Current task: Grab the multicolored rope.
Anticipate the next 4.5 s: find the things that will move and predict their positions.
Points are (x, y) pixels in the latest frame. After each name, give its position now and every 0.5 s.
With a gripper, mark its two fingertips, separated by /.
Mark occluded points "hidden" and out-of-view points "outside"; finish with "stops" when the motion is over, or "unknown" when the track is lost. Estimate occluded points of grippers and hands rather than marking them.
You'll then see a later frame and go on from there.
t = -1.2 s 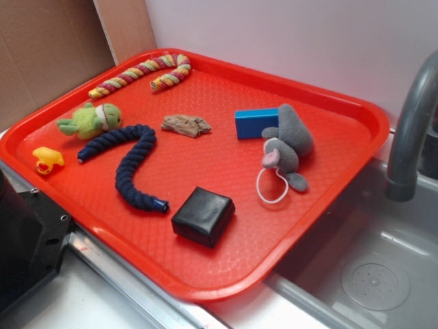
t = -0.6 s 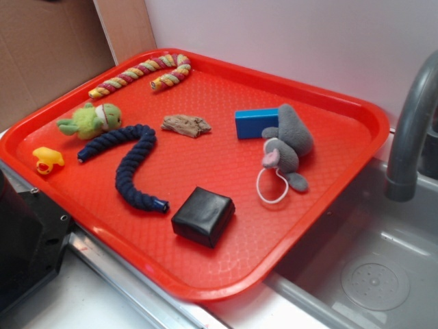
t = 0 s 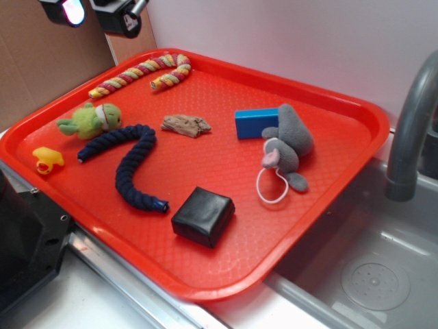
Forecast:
robot's right gripper: (80, 25)/(125, 33) (104, 46)/(151, 57) (154, 63)/(196, 69) (147, 65)/(185, 66) (158, 86)/(193, 89) (159, 81)/(179, 83) (126, 23)/(138, 22) (141, 44)/(167, 44) (163, 71)/(201, 74) (181, 80)/(212, 84)

